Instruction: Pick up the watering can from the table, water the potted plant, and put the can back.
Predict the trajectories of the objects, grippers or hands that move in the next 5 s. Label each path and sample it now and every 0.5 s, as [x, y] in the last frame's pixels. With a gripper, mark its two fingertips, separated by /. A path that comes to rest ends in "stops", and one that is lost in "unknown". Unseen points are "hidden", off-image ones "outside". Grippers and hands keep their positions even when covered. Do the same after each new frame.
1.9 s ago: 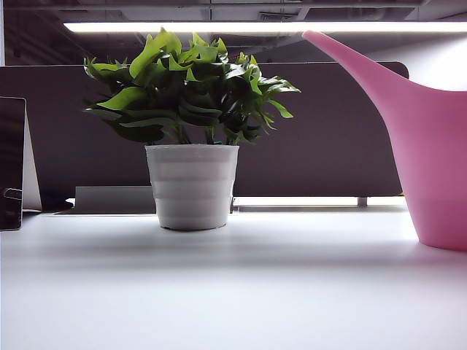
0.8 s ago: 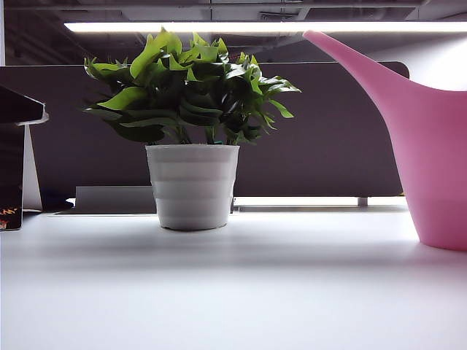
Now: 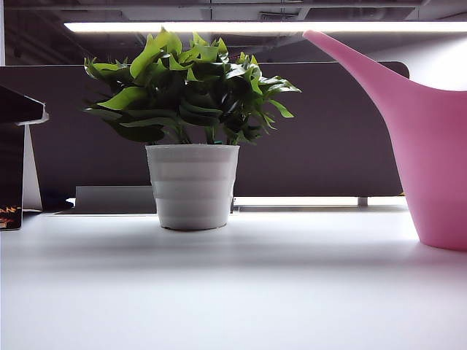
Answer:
pink watering can: [439, 149] [439, 149] [439, 149] [439, 149] [441, 148] [445, 116] [439, 95] [432, 69] [430, 36] [427, 34] [428, 25]
robot's left gripper: [48, 117]/[48, 117] [48, 117]/[48, 117] [48, 117]/[48, 117] [48, 117]/[48, 117] [48, 117]/[48, 117] [48, 117]/[48, 117] [14, 125]/[14, 125] [12, 126]/[12, 126] [8, 126]/[8, 126] outside outside

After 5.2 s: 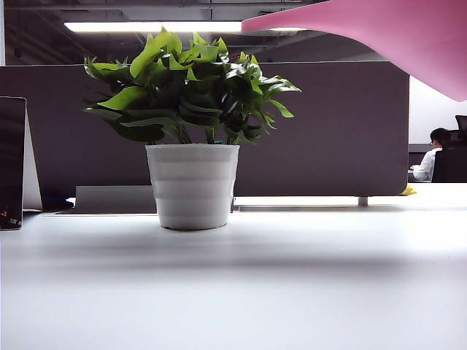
pink watering can: [430, 19] [433, 11] [435, 5] [434, 2] [433, 0] [429, 2] [430, 0] [428, 5] [433, 25] [434, 69] [430, 122]

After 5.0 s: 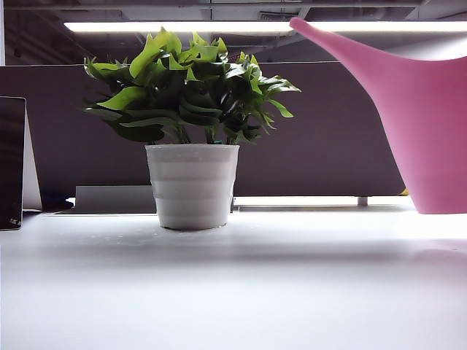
pink watering can: [431, 122] [428, 145] [428, 151] stops

